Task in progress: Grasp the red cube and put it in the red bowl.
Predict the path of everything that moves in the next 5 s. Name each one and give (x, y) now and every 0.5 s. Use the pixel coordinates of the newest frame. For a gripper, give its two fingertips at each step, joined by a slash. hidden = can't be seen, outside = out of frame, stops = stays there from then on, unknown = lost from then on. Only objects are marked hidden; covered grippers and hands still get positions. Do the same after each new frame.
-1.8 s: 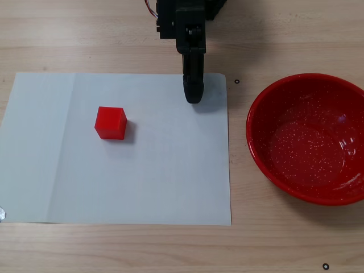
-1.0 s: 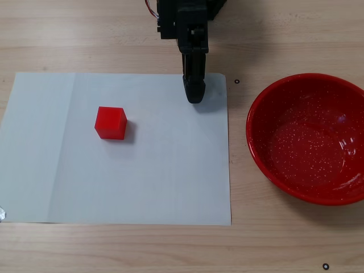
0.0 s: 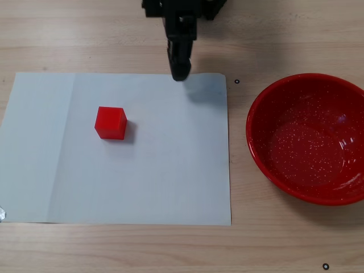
red cube: (111, 123) (111, 123) (111, 123) (111, 123) (111, 123) (111, 123) (111, 123) (111, 123) (107, 118) (103, 113) (137, 105)
black robot gripper: (180, 79)/(180, 75) (159, 79)/(158, 75) (137, 79)/(137, 74) (121, 100)/(127, 78) (107, 125)/(119, 82) (100, 150)/(113, 97) (103, 155)/(115, 101) (102, 160)/(113, 108) (100, 149)/(110, 102) (98, 139)/(107, 96) (137, 126)/(137, 90)

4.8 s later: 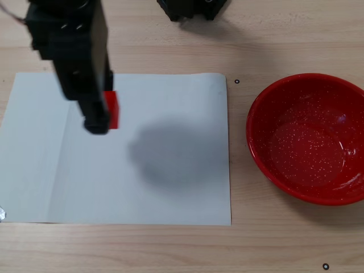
red cube: (101, 110) (190, 99) (278, 88) (329, 83) (314, 112) (306, 146) stops
black robot gripper: (97, 132)/(106, 93) (196, 117)/(184, 85) (294, 102)/(263, 78) (347, 97)/(307, 75) (331, 121)/(298, 94) (326, 117)/(294, 94) (297, 99)/(275, 82) (268, 80)/(255, 71) (237, 76)/(231, 71) (202, 94)/(201, 89) (204, 98)/(202, 94)

